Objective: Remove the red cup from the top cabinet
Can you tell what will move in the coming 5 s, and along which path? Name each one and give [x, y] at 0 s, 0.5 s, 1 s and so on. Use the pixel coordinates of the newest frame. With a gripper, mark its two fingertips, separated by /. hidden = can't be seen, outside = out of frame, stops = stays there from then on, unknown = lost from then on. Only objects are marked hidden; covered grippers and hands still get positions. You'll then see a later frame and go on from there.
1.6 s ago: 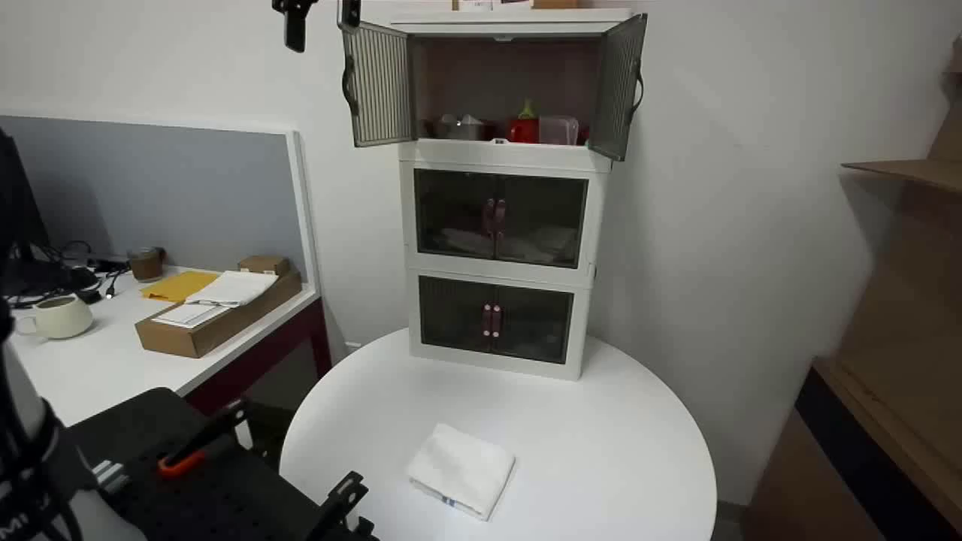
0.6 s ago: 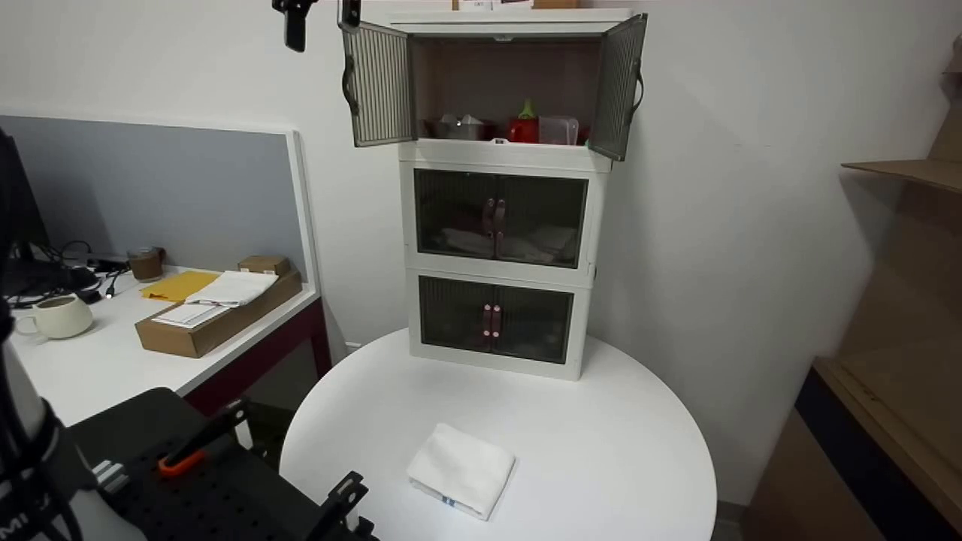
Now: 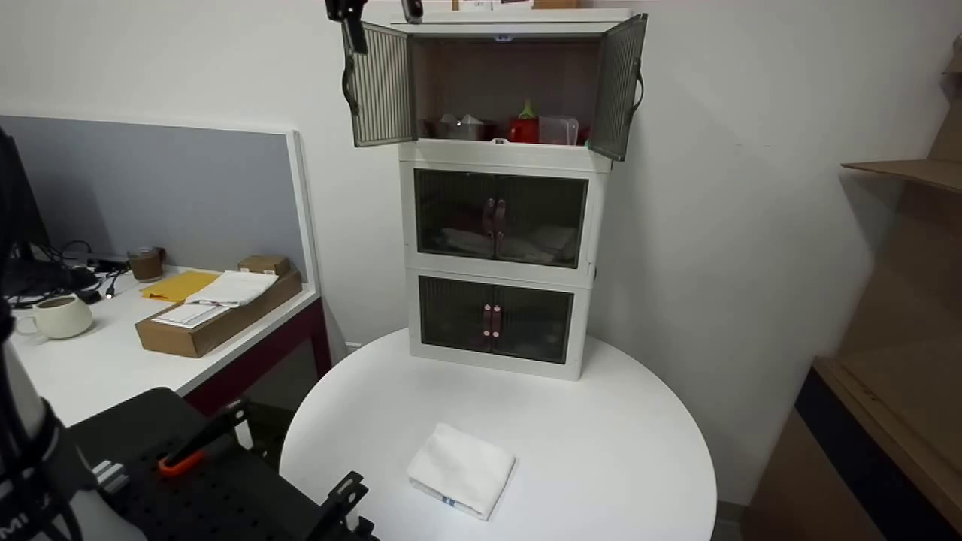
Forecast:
gripper: [414, 23]/[365, 53] [501, 42]/[452, 66] [543, 83]/[493, 91] [544, 103]/[496, 106] [529, 107]/[490, 98] [524, 113]/[491, 98] [518, 125]/[486, 110] [516, 123]/[484, 108] [511, 115]/[479, 100] [522, 126]/[491, 111] [529, 138]/[500, 122]

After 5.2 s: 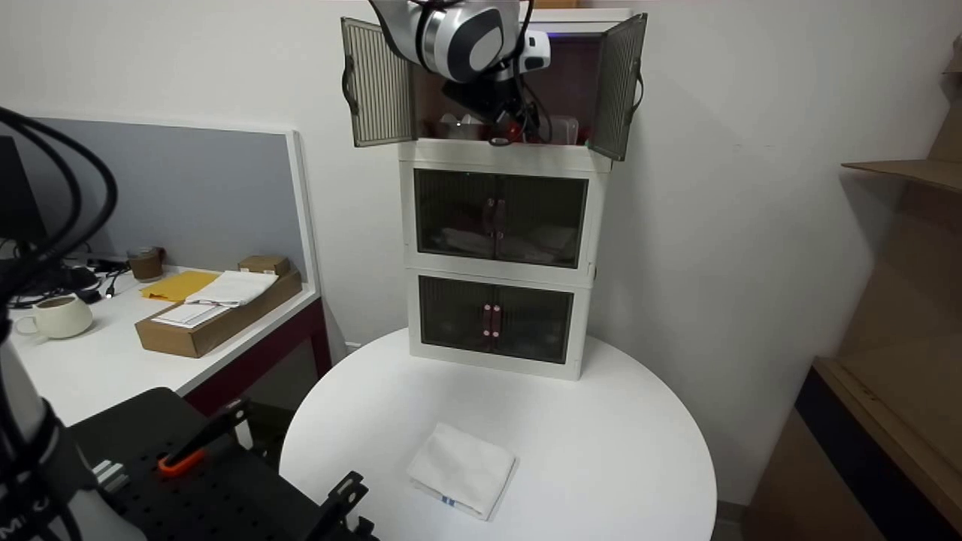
gripper: [527, 138]/[498, 122] [527, 137]/[499, 120] [523, 137]/[506, 127] [515, 133]/[515, 132] [518, 136]/[510, 132] [529, 136]/[505, 124] [532, 133]/[502, 122] [525, 135]/[511, 130] [523, 134]/[518, 133] [519, 135]/[514, 133] [509, 135]/[504, 133]

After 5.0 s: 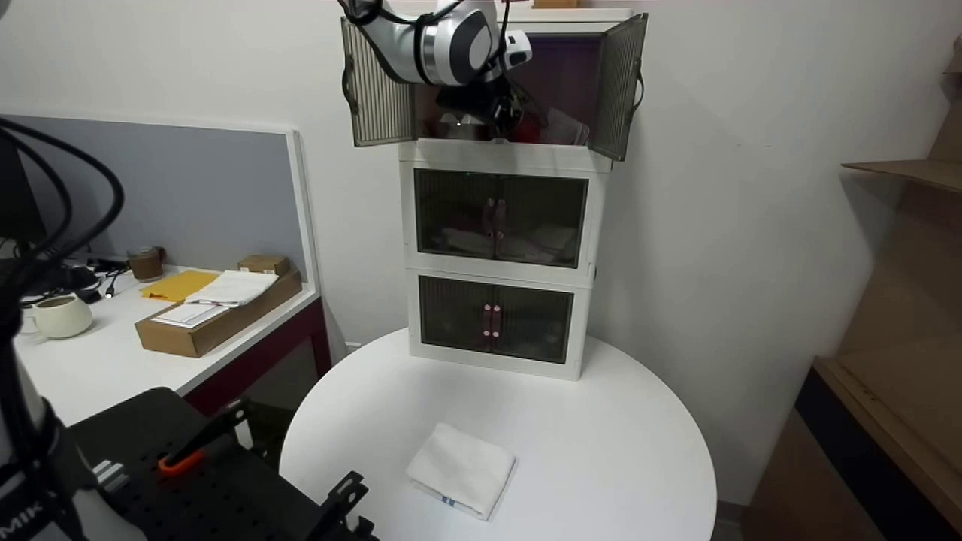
red cup: [525, 129] [522, 128] [530, 127] [539, 126] [546, 134] [536, 174] [520, 226] [537, 276] [554, 306] [564, 335] [562, 353]
green toy: hidden hidden hidden hidden [538, 108] [531, 146] [518, 200] [538, 250] [555, 281] [566, 310] [564, 329]
gripper: [509, 135]/[504, 133] [508, 131]/[503, 130] [500, 110]/[495, 109] [500, 106]/[495, 104] [540, 130]/[535, 129] [509, 170]/[505, 169] [496, 225]/[493, 223] [514, 271]/[512, 269] [531, 305]/[530, 302] [542, 330]/[541, 328] [542, 349]/[541, 346]

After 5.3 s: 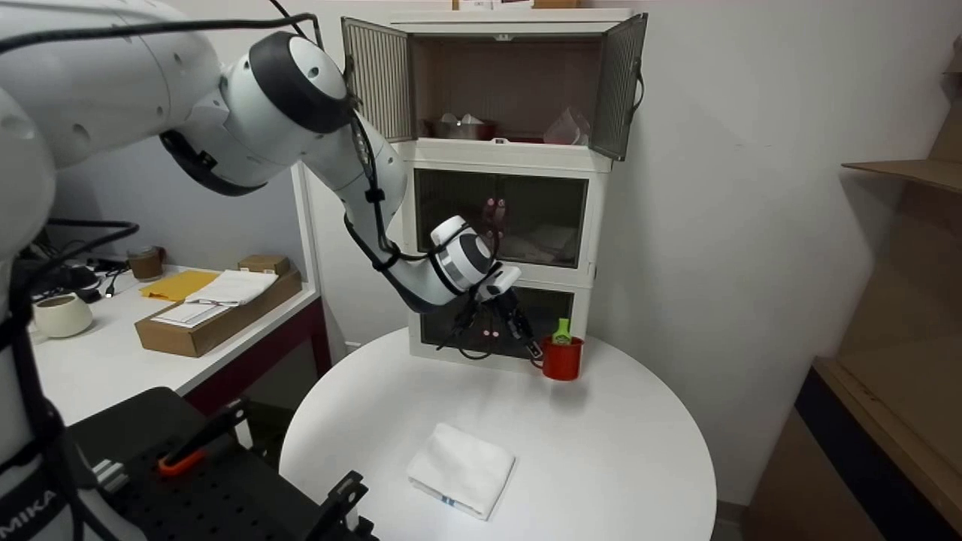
red cup: [561, 358] [547, 365] [534, 373] [526, 379] stops
green toy: [562, 335] [550, 343] [537, 351] [529, 361] [527, 370] stops
gripper: [539, 352]/[539, 349] [527, 358]/[527, 355] [515, 365]/[515, 363] [505, 377]/[505, 374] [503, 381]/[501, 373] [506, 366]/[498, 349] [510, 325]/[489, 311] [476, 262]/[448, 249] [432, 232]/[397, 217] [447, 200]/[404, 193] [465, 148]/[416, 150]

